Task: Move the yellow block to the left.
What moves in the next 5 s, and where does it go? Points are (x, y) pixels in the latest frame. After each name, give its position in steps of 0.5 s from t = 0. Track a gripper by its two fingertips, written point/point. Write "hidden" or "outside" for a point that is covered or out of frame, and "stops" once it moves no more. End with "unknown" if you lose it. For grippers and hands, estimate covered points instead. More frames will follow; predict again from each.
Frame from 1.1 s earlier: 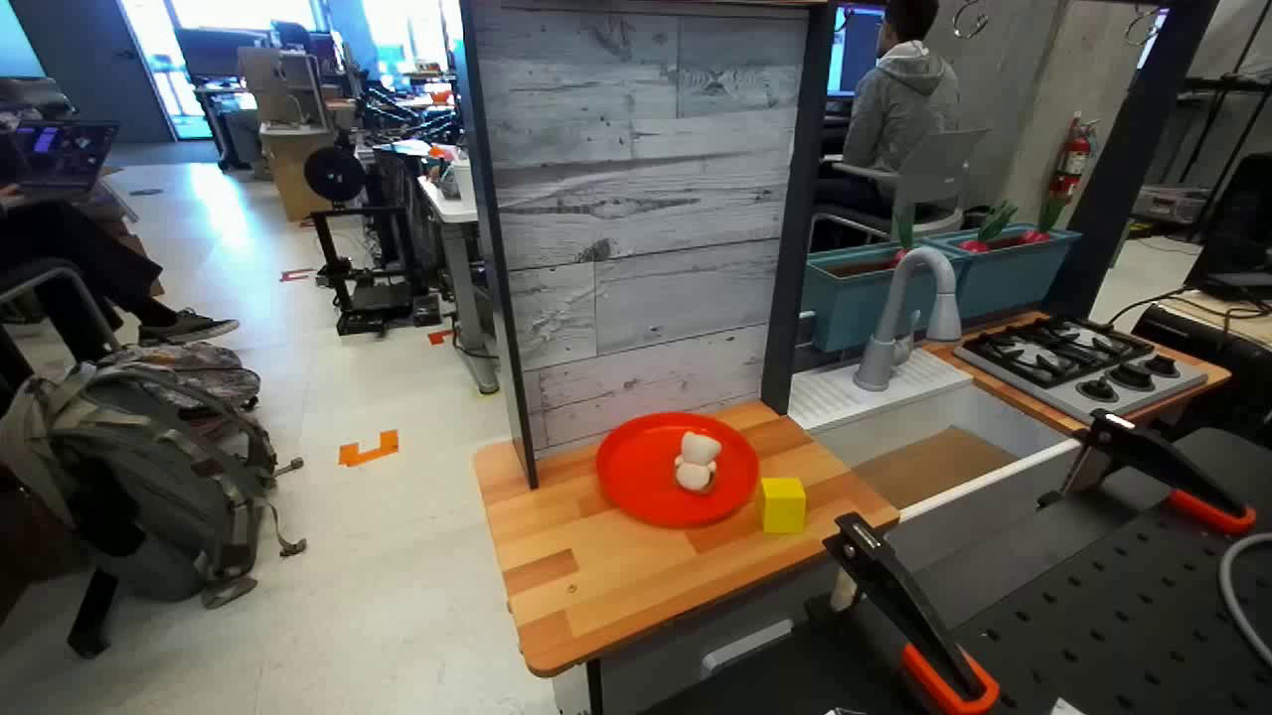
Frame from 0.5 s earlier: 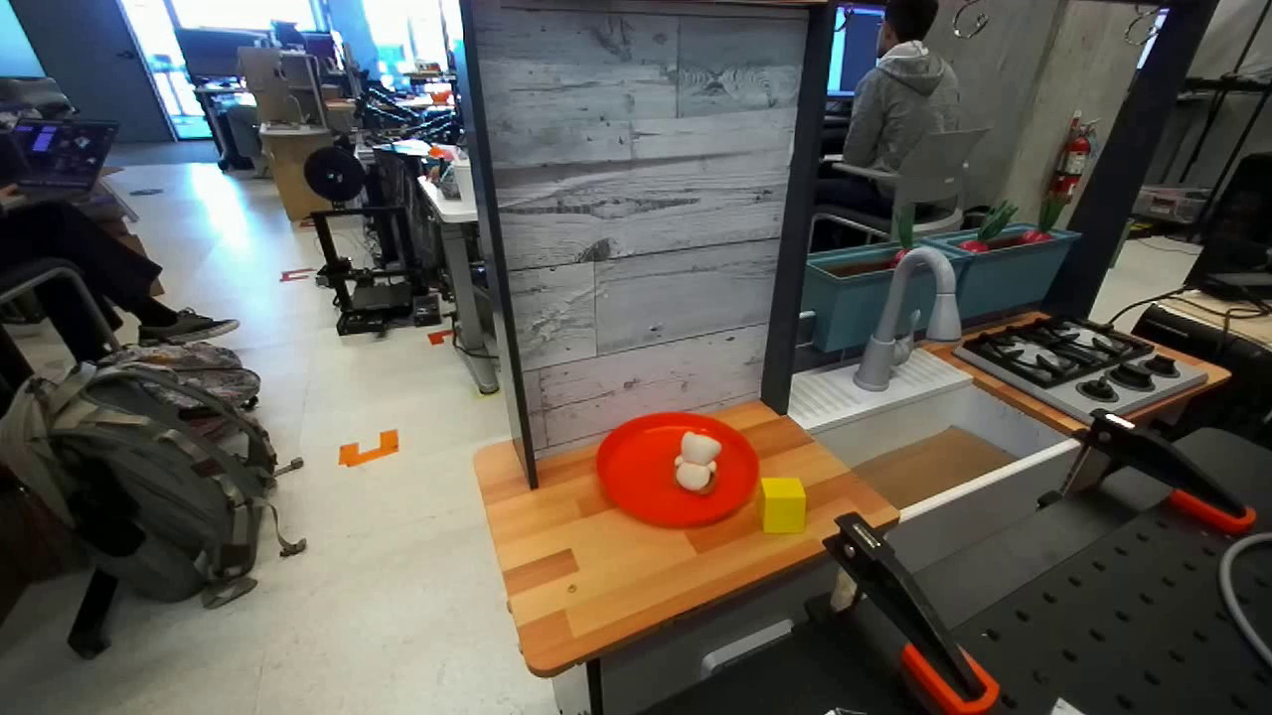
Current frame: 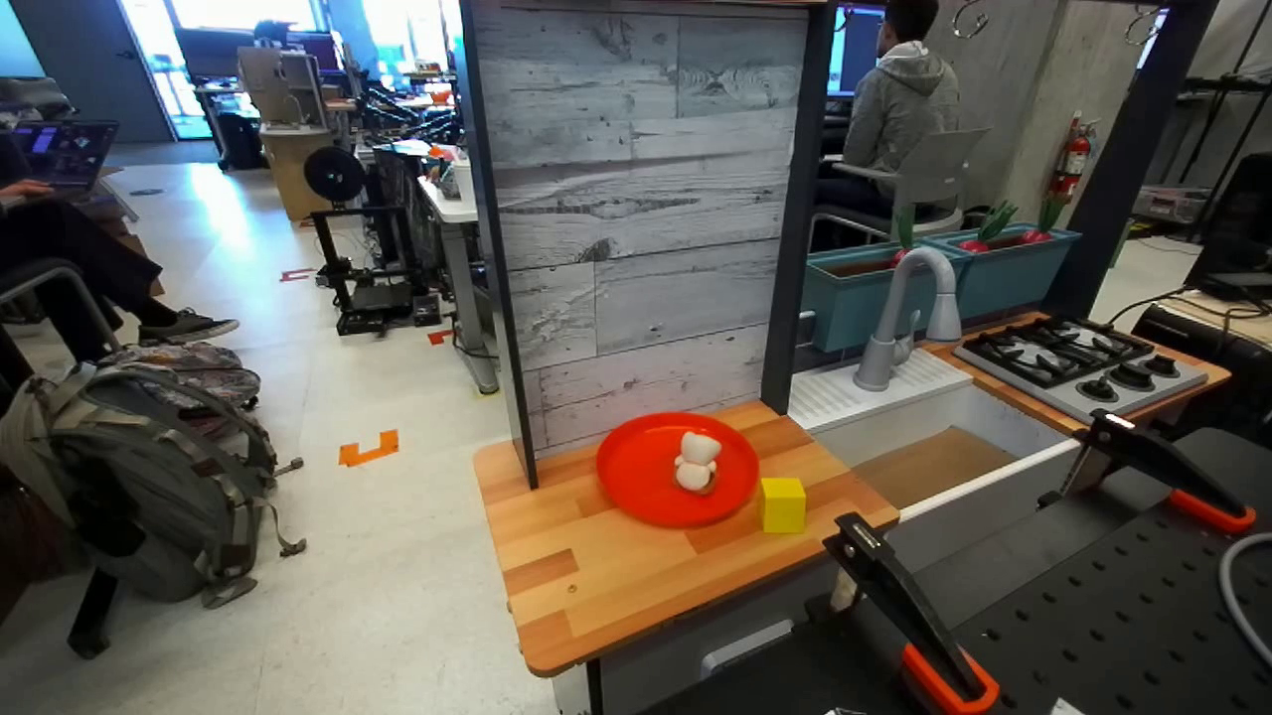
gripper: outside (992, 136)/(962, 143) (886, 351)/(883, 393) (852, 420)/(862, 469) (857, 421)/(867, 470) (857, 421)/(867, 470) (859, 419)/(870, 468) (879, 394)/(896, 440) (839, 418)/(842, 467) (813, 471)/(807, 523) (780, 491)/(774, 533)

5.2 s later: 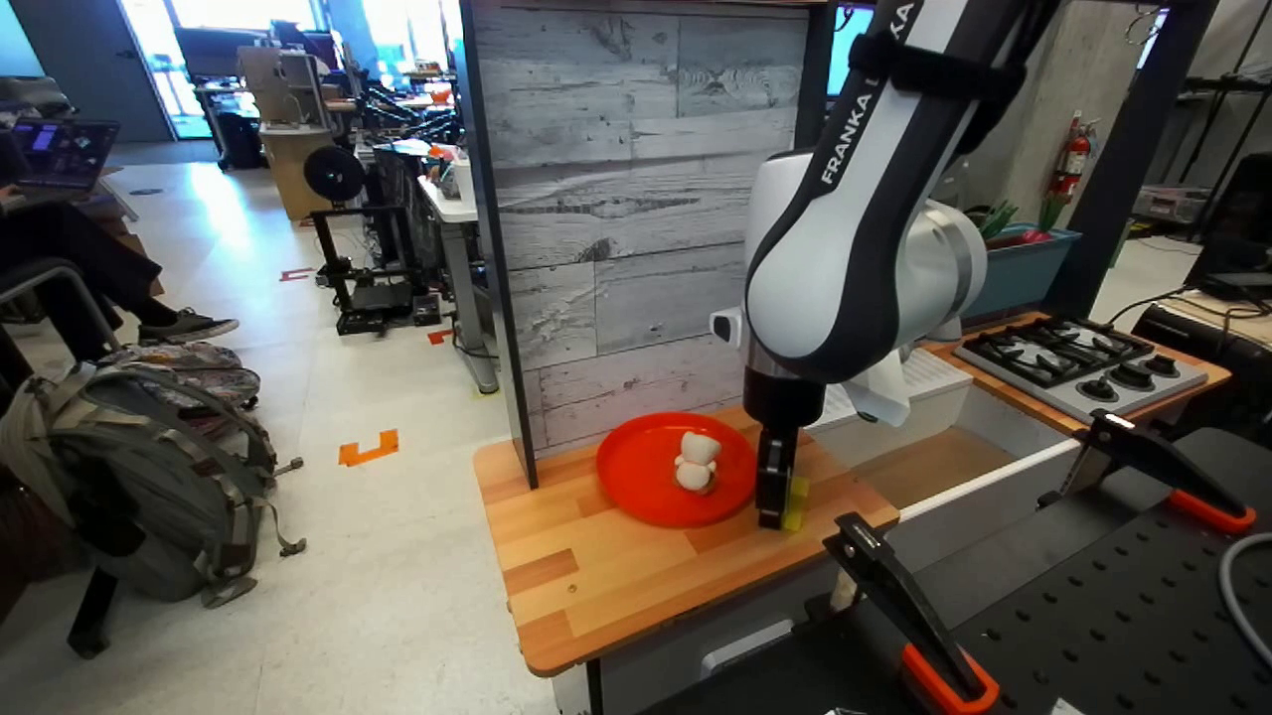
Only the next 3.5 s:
yellow block: (783, 505) (774, 488) (764, 472) (749, 456) (653, 472) (612, 509) (598, 532) (589, 546)
gripper: (775, 493)/(770, 524) (776, 499)/(773, 519) (783, 503)/(780, 524) (734, 453)/(729, 475) (629, 469)/(620, 493) (595, 501)/(583, 524) (583, 538)/(567, 565) (583, 508)/(545, 564)

